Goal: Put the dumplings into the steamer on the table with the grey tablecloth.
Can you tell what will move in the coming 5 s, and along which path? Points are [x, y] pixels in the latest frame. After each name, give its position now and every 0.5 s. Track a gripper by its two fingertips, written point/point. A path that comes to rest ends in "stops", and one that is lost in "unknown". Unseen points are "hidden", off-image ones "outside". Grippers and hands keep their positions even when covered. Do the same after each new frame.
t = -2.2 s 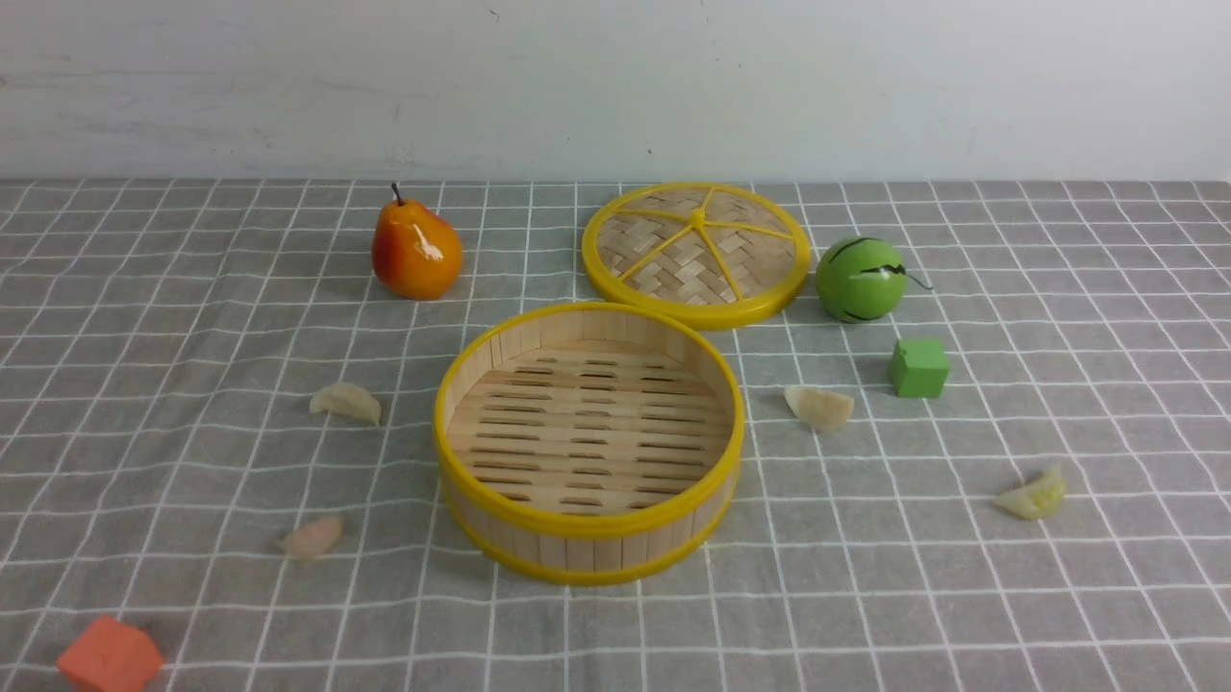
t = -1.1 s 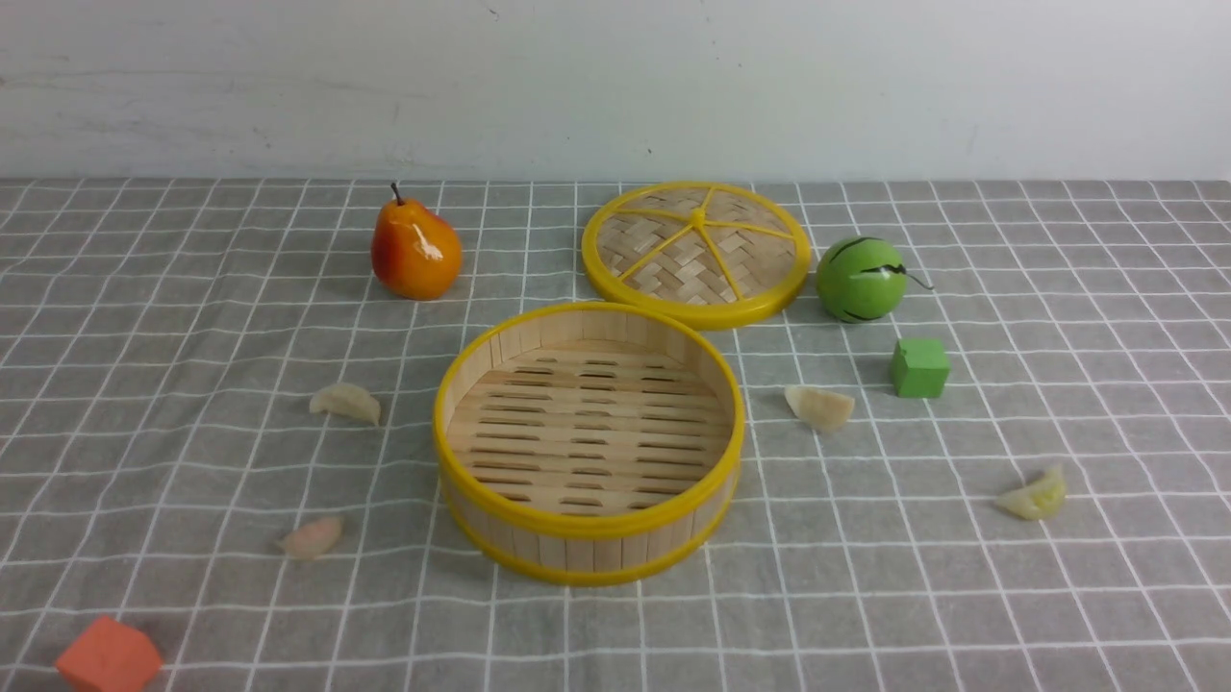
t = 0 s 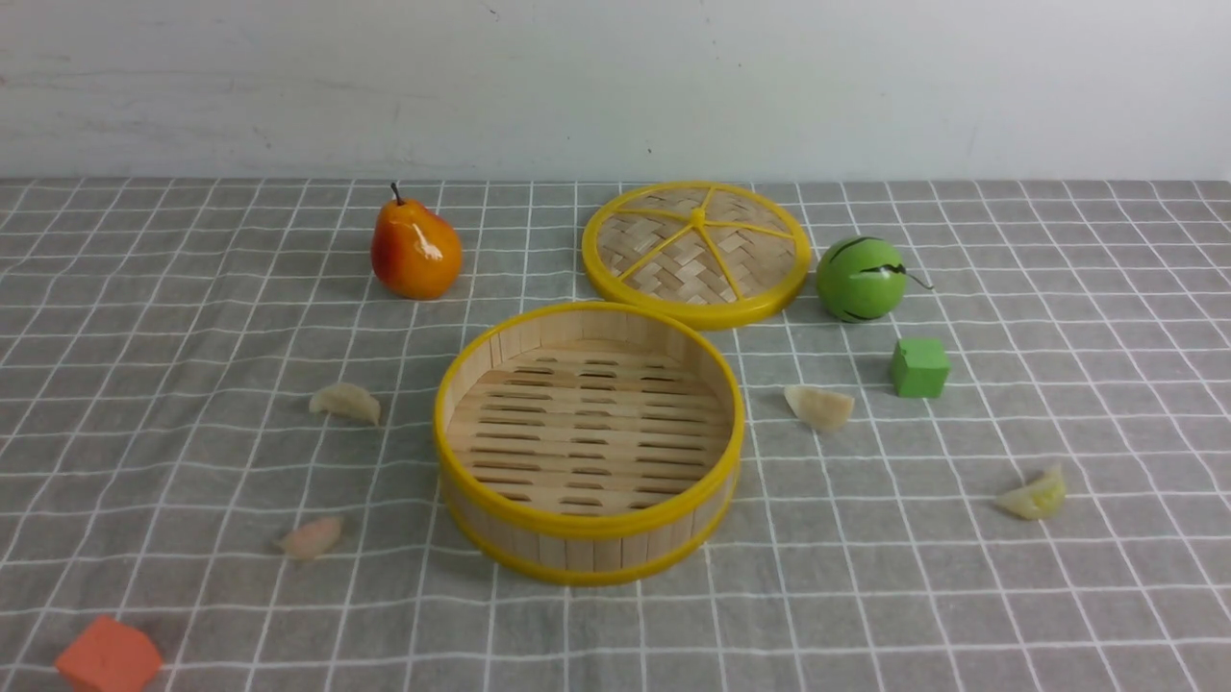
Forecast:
white dumpling: [346, 402] [346, 402] [346, 402] [362, 352] hidden hidden [533, 381] stops
pink dumpling: [312, 536] [312, 536] [312, 536] [312, 536] [312, 536] [312, 536] [312, 536] [340, 529] hidden hidden hidden
robot's left gripper: outside [230, 355]/[239, 351] [309, 401]/[379, 376] [340, 396]/[364, 393] [529, 329]/[553, 331] [378, 315]/[479, 336] [291, 521]/[358, 538] [325, 518]/[326, 518] [309, 516]/[362, 529] [307, 510]/[336, 515] [463, 397]/[493, 397]
robot's right gripper: outside [1142, 655]/[1145, 654] [1092, 622]/[1094, 622] [1090, 620]/[1092, 619] [1086, 620]/[1090, 618] [1083, 623]/[1088, 621] [1066, 627]/[1073, 625] [1062, 631]/[1072, 629] [1059, 631]/[1071, 628] stops

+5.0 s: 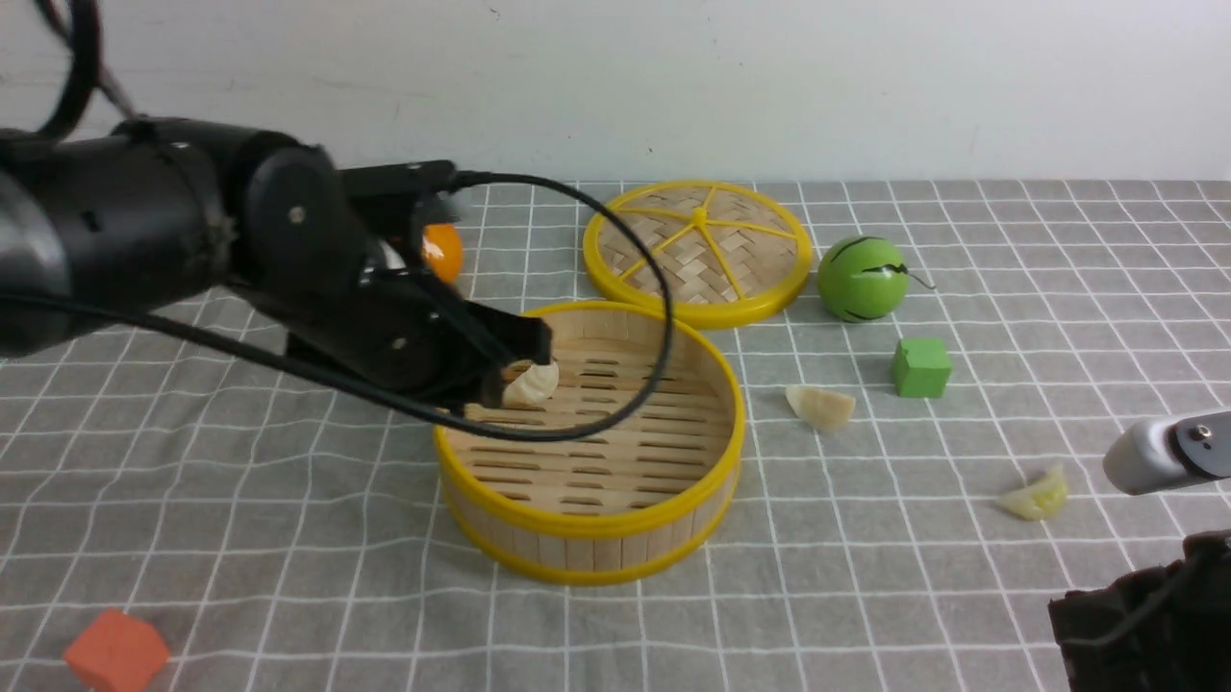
white dumpling: [819, 406] [819, 406] [819, 406] [819, 406] [733, 377] [625, 342] [618, 371] [629, 373] stops
pale green dumpling: [1035, 496] [1035, 496] [1035, 496] [1035, 496] [1035, 496] [1035, 496] [1035, 496] [1035, 496] [1002, 470] [969, 444] [796, 444]
robot's left gripper: [463, 397]/[493, 397] [496, 455]/[550, 461] [449, 284]/[529, 289] [224, 521]/[239, 525] outside outside outside outside stops
robot's right gripper: [1057, 623]/[1071, 620] [1057, 630]/[1074, 625] [928, 466]/[984, 450] [804, 397]/[849, 378] [824, 408]/[855, 392] [614, 380]/[644, 363] [627, 380]/[697, 347] [970, 478]/[1034, 476] [1009, 472]/[1075, 480] [933, 428]/[965, 424] [632, 445]/[661, 431]

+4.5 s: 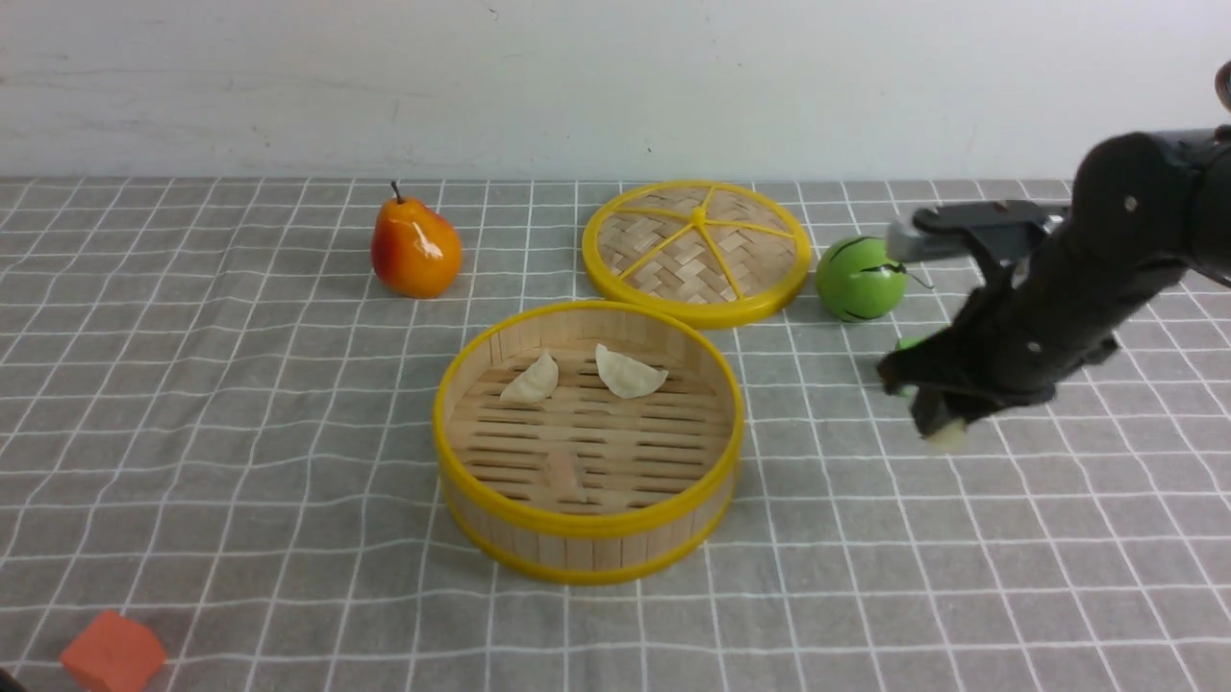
pale green dumpling: [946, 429] [785, 446] [635, 461] stops
robot's right gripper: [915, 418]/[946, 412] [626, 446]/[658, 432] [790, 146]/[818, 136] [1075, 357]/[1076, 357] [1199, 647]/[1201, 646] outside outside stops

